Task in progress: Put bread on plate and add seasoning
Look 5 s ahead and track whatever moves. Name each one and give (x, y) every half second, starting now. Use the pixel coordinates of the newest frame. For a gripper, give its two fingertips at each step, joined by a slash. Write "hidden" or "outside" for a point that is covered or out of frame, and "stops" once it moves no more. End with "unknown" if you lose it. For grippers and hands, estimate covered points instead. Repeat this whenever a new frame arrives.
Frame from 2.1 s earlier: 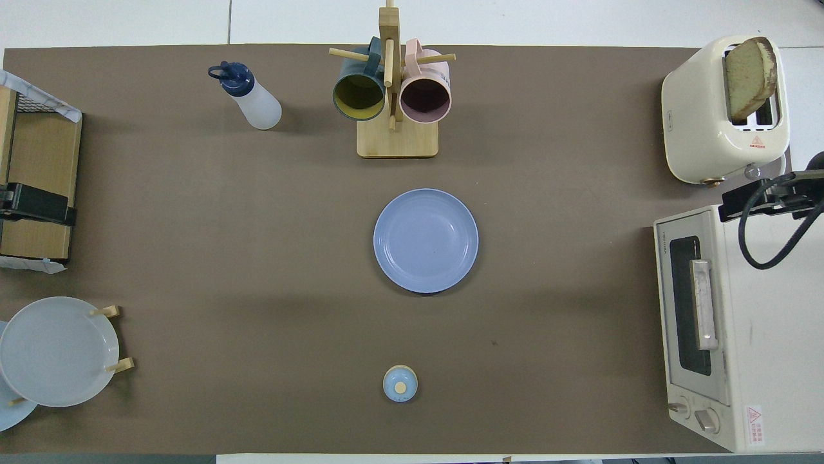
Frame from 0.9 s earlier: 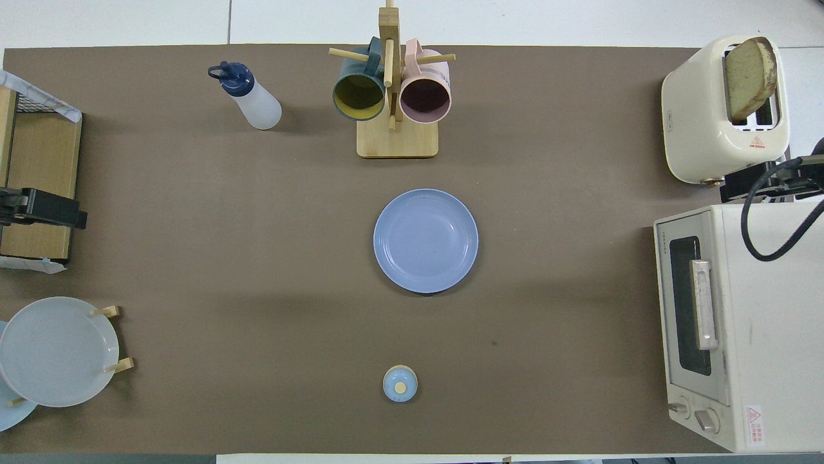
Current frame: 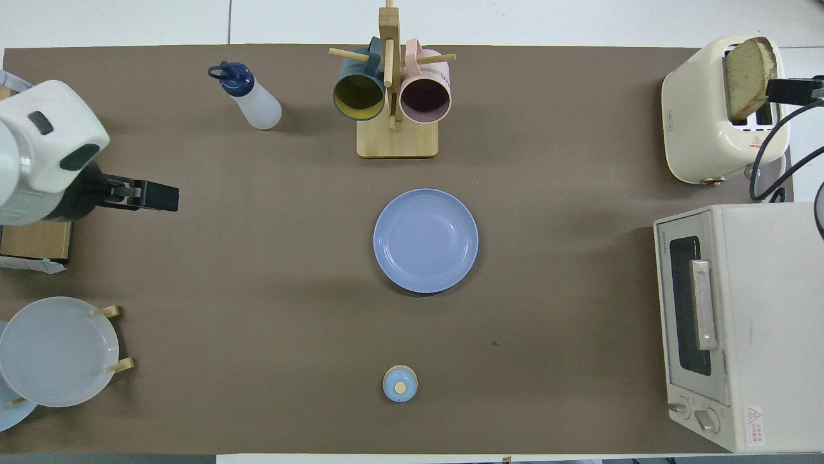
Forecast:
slice of bread: (748, 82) (748, 82) (748, 82) (761, 91) (724, 121) (627, 135) (520, 163) (436, 198) (421, 219) (427, 224) (433, 230)
robot's left gripper: (173, 200)/(105, 194) (266, 197)/(209, 193) (286, 195)/(235, 189) (287, 179)/(241, 175) (278, 164)/(234, 162) (285, 136)/(239, 135) (277, 109)/(231, 109) (275, 103)/(229, 104) (284, 98)/(241, 102) (281, 89)/(238, 94) (270, 87)/(244, 89)
robot's right gripper: outside/(773, 84) (804, 72)/(741, 78) (777, 69)/(744, 70) (787, 86)/(780, 86) (757, 102)/(752, 102) (654, 116)/(650, 116) (544, 140)/(540, 140) (445, 192)/(442, 191) (433, 214)/(430, 213) (437, 222)/(434, 221) (453, 231)/(448, 231)

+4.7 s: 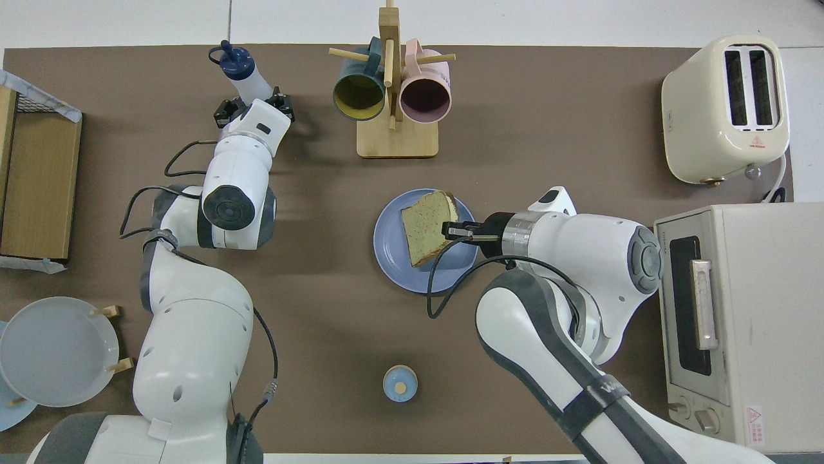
seasoning bottle with blue cap: (250, 85) (236, 79) (209, 89) (240, 145) (285, 191) (300, 237) (310, 261) stops
robot's left gripper: (276, 88)/(247, 91) (264, 86)/(239, 89) (232, 97)/(204, 90) (232, 185)/(211, 163) (273, 218)/(258, 192) (288, 269)/(275, 242) (314, 292)/(302, 266) stops
robot's right gripper: (446, 228)/(442, 227) (463, 234)/(442, 232) (481, 211)/(441, 204) (494, 177)/(455, 167) (468, 181)/(429, 160) (417, 192)/(382, 173) (381, 212)/(344, 197) (380, 225)/(345, 213) (374, 227)/(350, 220) (371, 226)/(353, 220) (367, 225)/(354, 221)

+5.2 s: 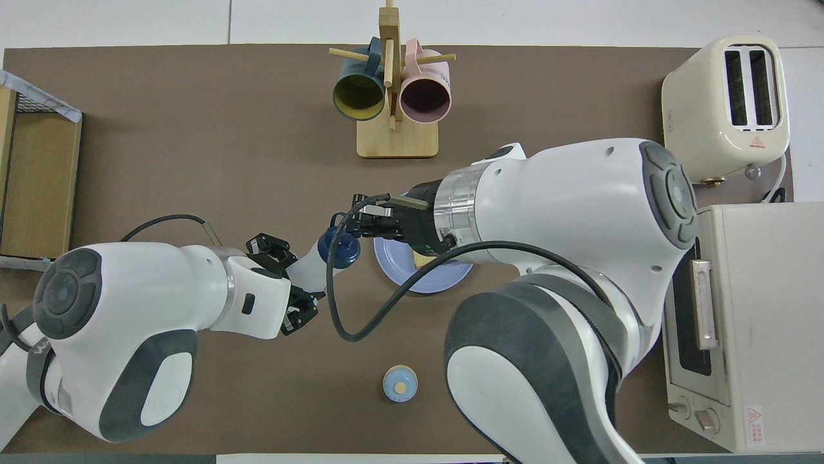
seasoning bottle with blue cap: (314, 267) (314, 267) (312, 260) (315, 263) (317, 267) (325, 264) (340, 250) (338, 247) (334, 243) (334, 241) (355, 226)
robot's left gripper: (318, 291)/(306, 265) (318, 291)/(305, 265) (318, 287)/(305, 261) (319, 287)/(306, 260) (321, 293)/(309, 266) (312, 289)/(301, 261) (319, 273)/(310, 246) (319, 265)/(315, 238) (303, 253)/(302, 226) (304, 253)/(304, 225) (330, 236)/(335, 208)
robot's right gripper: (364, 228)/(350, 224) (362, 226)/(355, 224) (361, 218)/(354, 216) (366, 185)/(360, 181) (404, 183)/(378, 168) (611, 161)/(555, 156) (732, 190)/(666, 190) (761, 206)/(695, 204) (759, 210)/(693, 208) stops

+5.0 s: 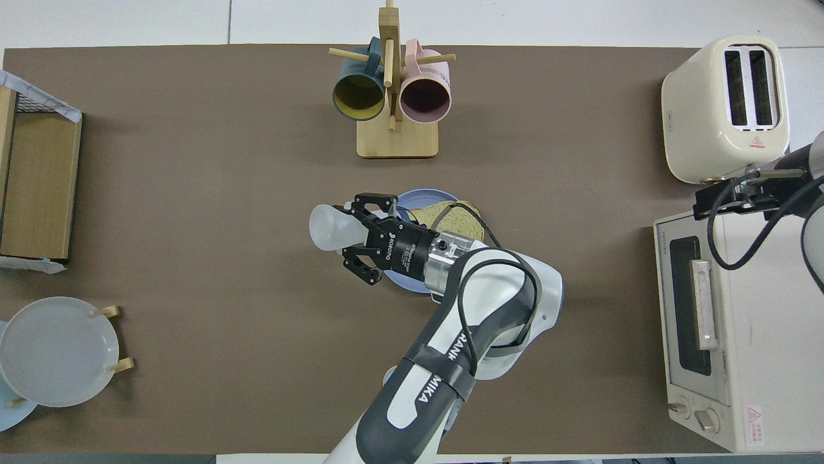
seasoning bottle with blue cap: (355, 227) (353, 213) (369, 222) (359, 218) (350, 210) (367, 242) (321, 217) (258, 153) (236, 120) (237, 108) (245, 111)
robot's left gripper: (326, 235)/(330, 207) (322, 214)/(331, 188) (341, 224)/(353, 199) (330, 219)/(340, 193) (320, 211)/(330, 186) (343, 249)/(351, 223) (292, 238)/(283, 208) (235, 192)/(210, 166) (247, 151)/(218, 136) (266, 128)/(238, 122) (273, 120)/(247, 117)

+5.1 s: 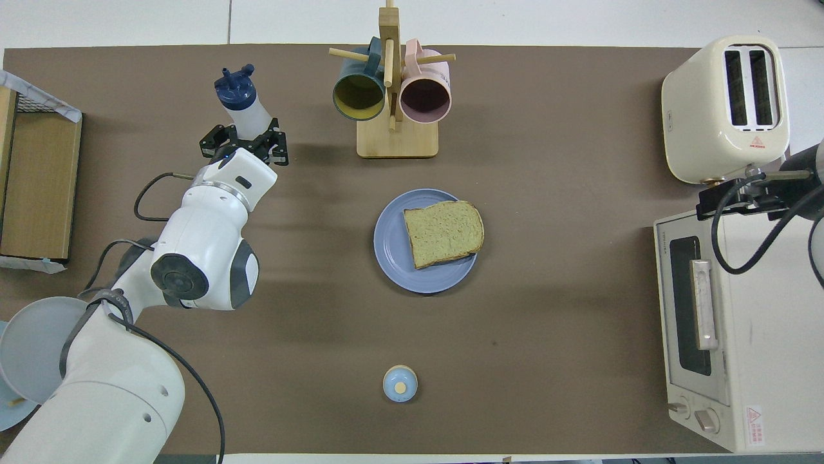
seasoning bottle with blue cap: (247, 112) (264, 99) (269, 102) (272, 108) (269, 121) stops
robot's left gripper: (272, 118)/(247, 115) (285, 105)/(260, 102) (291, 109)/(267, 106) (292, 118)/(270, 115) (300, 136)/(258, 130) (299, 138)/(256, 132) (289, 154)/(245, 149) (302, 191)/(253, 184) (270, 207)/(208, 202) (128, 224)/(59, 212) (48, 239)/outside

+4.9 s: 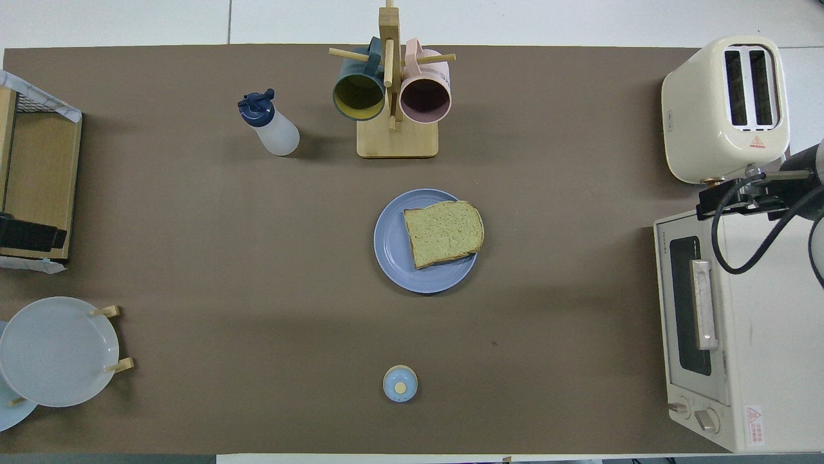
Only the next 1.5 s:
robot's left gripper: (54, 237)/outside (54, 233)/outside (63, 212)/outside (63, 216)/outside

